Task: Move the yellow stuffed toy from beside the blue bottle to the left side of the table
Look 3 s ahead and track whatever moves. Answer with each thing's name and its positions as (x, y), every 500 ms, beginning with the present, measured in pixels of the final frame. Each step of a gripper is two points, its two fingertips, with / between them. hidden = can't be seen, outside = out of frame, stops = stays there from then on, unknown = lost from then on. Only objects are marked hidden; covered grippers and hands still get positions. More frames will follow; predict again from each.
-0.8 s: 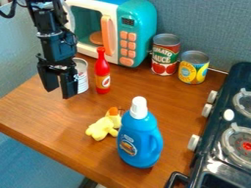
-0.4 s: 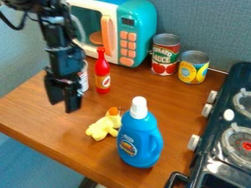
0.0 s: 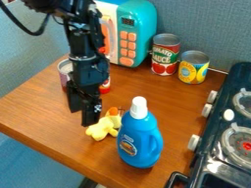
yellow stuffed duck toy: (105, 125) (105, 125) (104, 125) (97, 123) (66, 98) (41, 92) (28, 96)
black robot gripper: (76, 111)/(90, 124) (86, 121)/(100, 138) (88, 127)/(100, 141) (83, 133)/(90, 139) (53, 111)/(57, 114) (27, 104)/(33, 106) (13, 106)/(21, 109)

